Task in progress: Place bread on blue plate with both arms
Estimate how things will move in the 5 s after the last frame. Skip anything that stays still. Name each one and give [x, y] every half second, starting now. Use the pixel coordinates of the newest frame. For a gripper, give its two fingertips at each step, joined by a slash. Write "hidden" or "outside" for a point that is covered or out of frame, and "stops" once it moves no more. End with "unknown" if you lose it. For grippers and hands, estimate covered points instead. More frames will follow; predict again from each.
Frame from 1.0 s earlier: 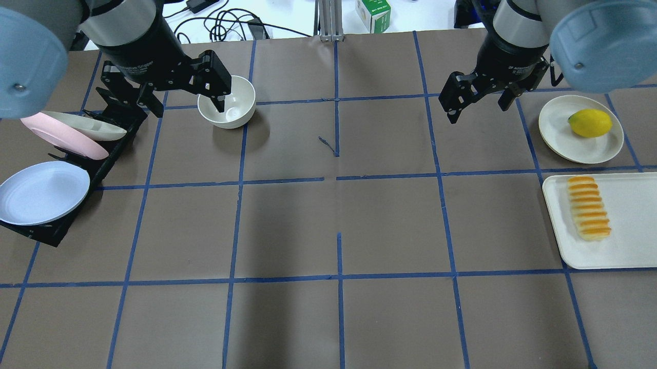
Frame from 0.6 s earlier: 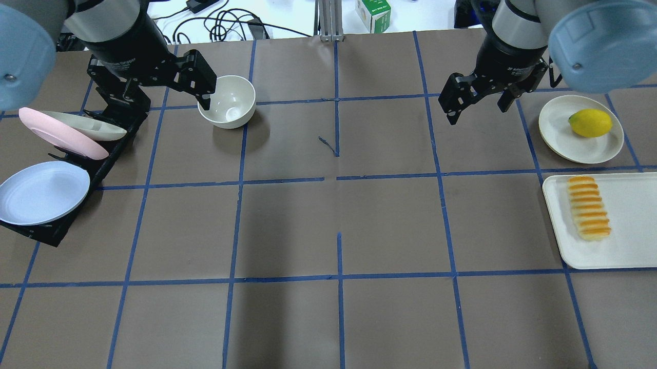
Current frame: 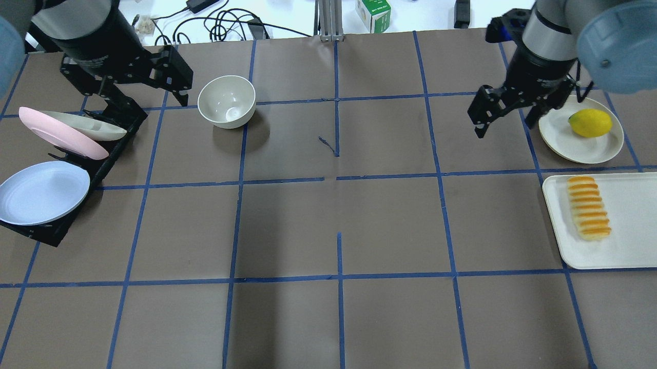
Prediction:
blue plate: [42, 193] [42, 193] [42, 193] [42, 193] [42, 193] [42, 193] [42, 193] [42, 193] [36, 202] [30, 211] [57, 214]
striped bread roll: [588, 207] [588, 207] [588, 207] [588, 207] [588, 208] [587, 209] [586, 208] [585, 206] [585, 190] [584, 175] [573, 162]
robot's left gripper: [125, 107]/[181, 103] outside/[47, 102] outside outside outside outside outside/[6, 201] outside outside outside outside
robot's right gripper: [479, 135]/[525, 127] [533, 181]/[572, 173] [561, 200]/[597, 190] [569, 206]/[604, 198] [567, 214]/[601, 206] [571, 215]/[594, 210] [578, 212]/[584, 211] [578, 211]/[583, 209] [583, 202]/[587, 201] [582, 183]/[587, 182] [568, 162]/[572, 161]

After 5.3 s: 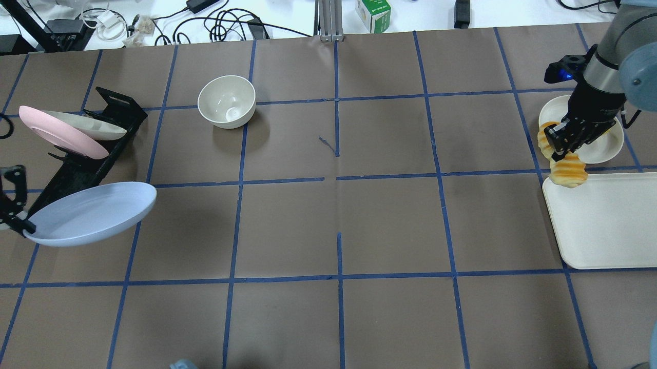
blue plate: [89, 213] [210, 154] [308, 144] [319, 155] [331, 167] [340, 175] stops
striped bread roll: [562, 156] [529, 150] [497, 148] [457, 155] [418, 163] [384, 169] [363, 172] [342, 175] [325, 177] stops
robot's left gripper: [28, 236]/[28, 236] [164, 160]/[164, 160] [265, 161]/[265, 161] [291, 182]/[291, 182] [307, 192]/[307, 192] [296, 186]/[318, 172] [264, 153]/[300, 133] [207, 146]/[258, 129] [160, 150]/[216, 137] [137, 135]/[192, 125] [131, 128]/[186, 121]
robot's right gripper: [556, 160]/[560, 159] [523, 154]/[528, 153] [491, 153]/[496, 152] [448, 161]/[453, 160] [406, 170]/[411, 170] [379, 167]/[384, 166] [345, 173]/[349, 173] [326, 176]/[345, 174] [346, 143]/[383, 138] [418, 115]/[465, 107] [438, 108]/[487, 101]

